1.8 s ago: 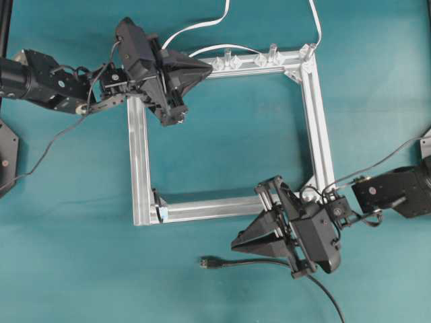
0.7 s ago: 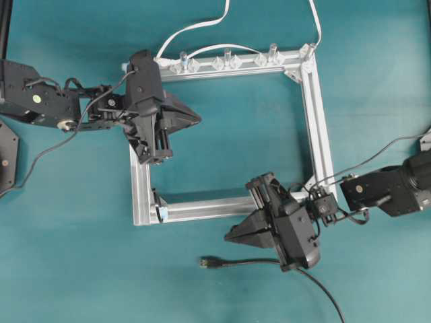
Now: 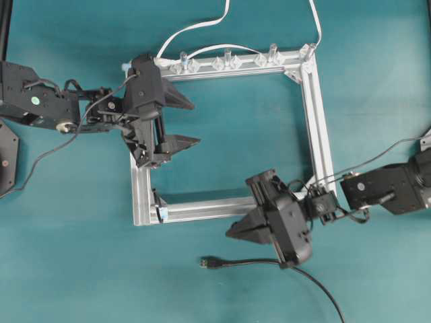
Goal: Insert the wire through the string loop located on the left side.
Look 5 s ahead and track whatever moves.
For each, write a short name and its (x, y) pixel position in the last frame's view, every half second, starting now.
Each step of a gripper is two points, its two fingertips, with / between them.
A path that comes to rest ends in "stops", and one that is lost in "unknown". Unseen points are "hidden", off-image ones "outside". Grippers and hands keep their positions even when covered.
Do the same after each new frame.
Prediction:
robot's left gripper: (193, 102)/(200, 145) (194, 103)/(200, 147) (174, 104)/(181, 148) (170, 106)/(176, 150) stops
robot's right gripper: (230, 239)/(230, 237) (236, 259)/(223, 221) (239, 261)/(230, 222) (231, 277)/(228, 237) (224, 281)/(223, 242) (228, 280)/(227, 243) (231, 282)/(230, 246) (230, 267)/(230, 262) (232, 270)/(232, 265) (232, 270)/(232, 265) (231, 264)/(231, 258)

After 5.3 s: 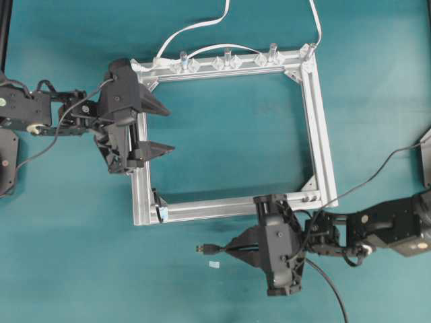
black USB cable: (288, 256) (290, 252) (292, 253) (292, 242) (297, 223) (298, 218) (298, 216) (298, 215) (297, 215) (281, 217) (268, 215)
robot's left gripper: (168, 109)/(173, 153) (168, 114)/(172, 158) (167, 119)/(170, 163) (167, 123)/(170, 167) (167, 124)/(170, 169) (167, 124)/(170, 169) (167, 125)/(170, 170) (167, 126)/(169, 170) (156, 127)/(158, 171) (143, 127)/(144, 172) (128, 136)/(127, 182)
robot's right gripper: (228, 254)/(228, 248) (230, 251)/(230, 246) (231, 252)/(231, 246) (229, 239)/(228, 233) (227, 218)/(226, 213) (225, 211)/(224, 205) (224, 208)/(224, 203) (224, 208)/(224, 203) (223, 208)/(223, 203) (205, 210)/(204, 205) (183, 208)/(183, 202)

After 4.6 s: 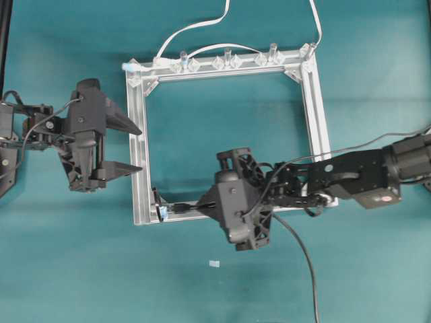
black USB cable: (276, 217) (265, 215) (254, 212) (245, 210) (241, 209) stops
robot's left gripper: (140, 128)/(141, 173) (125, 137)/(123, 182) (113, 136)/(110, 182) (111, 137)/(108, 182) (111, 136)/(109, 182) (115, 164)/(106, 210) (110, 180)/(101, 226) (122, 184)/(114, 230) (147, 181)/(144, 225) (151, 189)/(150, 215) (139, 195)/(140, 207)
robot's right gripper: (198, 211)/(198, 206) (179, 206)/(179, 201) (166, 206)/(166, 201) (158, 203)/(158, 198) (154, 204)/(154, 198) stops

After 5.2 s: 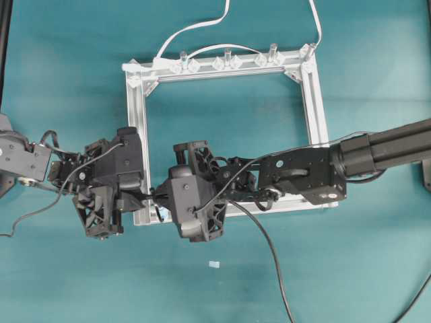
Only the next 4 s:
black USB cable: (240, 208) (240, 209) (229, 214) (214, 217) (222, 233) (235, 253) (237, 258) stops
robot's left gripper: (140, 195)/(141, 207) (140, 195)/(140, 207) (138, 195)/(139, 207) (117, 210)/(118, 222) (98, 215)/(98, 227) (92, 213)/(92, 226) (88, 197)/(89, 240) (88, 194)/(82, 240) (88, 174)/(79, 222)
robot's right gripper: (155, 206)/(155, 200) (159, 231)/(154, 189) (159, 234)/(154, 190) (161, 234)/(156, 190) (161, 234)/(156, 191) (161, 234)/(156, 191) (161, 234)/(156, 191) (162, 232)/(156, 188) (166, 210)/(163, 162)

